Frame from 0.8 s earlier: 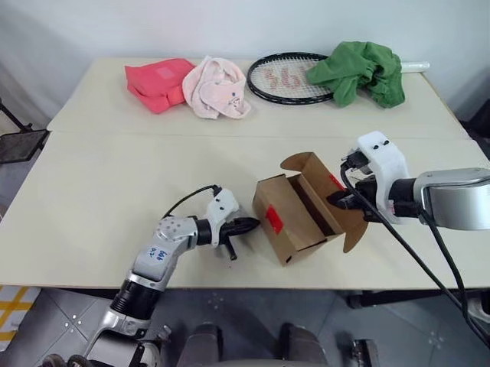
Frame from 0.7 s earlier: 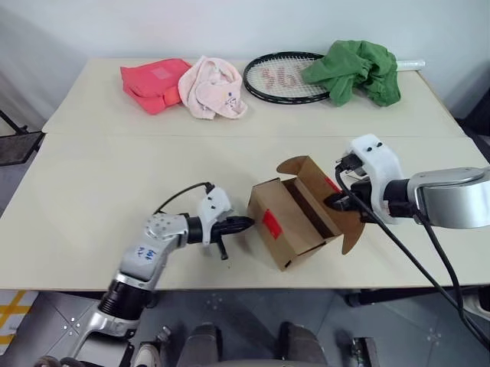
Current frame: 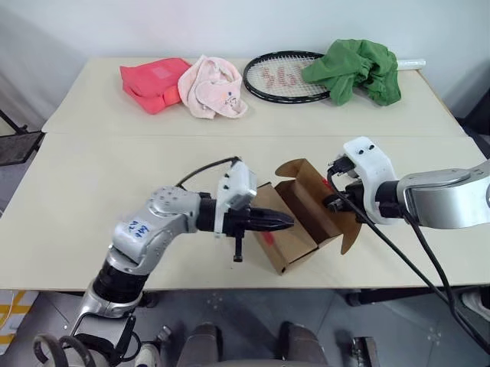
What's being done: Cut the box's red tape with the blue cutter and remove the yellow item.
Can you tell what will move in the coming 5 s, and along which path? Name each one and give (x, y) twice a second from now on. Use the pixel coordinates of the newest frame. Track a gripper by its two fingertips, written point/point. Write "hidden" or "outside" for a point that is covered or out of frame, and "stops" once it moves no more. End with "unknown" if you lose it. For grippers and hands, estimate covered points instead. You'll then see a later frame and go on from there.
brown cardboard box with red tape: (305, 216) (309, 214) (306, 213) (308, 206) (310, 201) (309, 201) (309, 201) (309, 201) (313, 200) (305, 201) (296, 200)
yellow plush toy: hidden (276, 224) (271, 229) (269, 230) (268, 229) (266, 229) (266, 229) (265, 229) (272, 217) (228, 194) (155, 185)
left gripper: (295, 220)/(294, 224) (279, 226)/(278, 229) (248, 228)/(247, 230) (242, 227)/(241, 230) (212, 216)/(214, 227) (172, 202)/(179, 232) (202, 204)/(206, 238) (264, 209)/(263, 242) (267, 207)/(268, 216) (220, 186)/(221, 193) (145, 185)/(147, 190)
right gripper: (322, 203)/(325, 200) (334, 205)/(337, 202) (340, 205)/(343, 203) (333, 204)/(352, 190) (357, 187)/(383, 160) (363, 219)/(377, 176) (350, 260)/(360, 207) (355, 275)/(364, 219) (362, 271)/(374, 219) (340, 249)/(355, 199) (311, 239)/(323, 189)

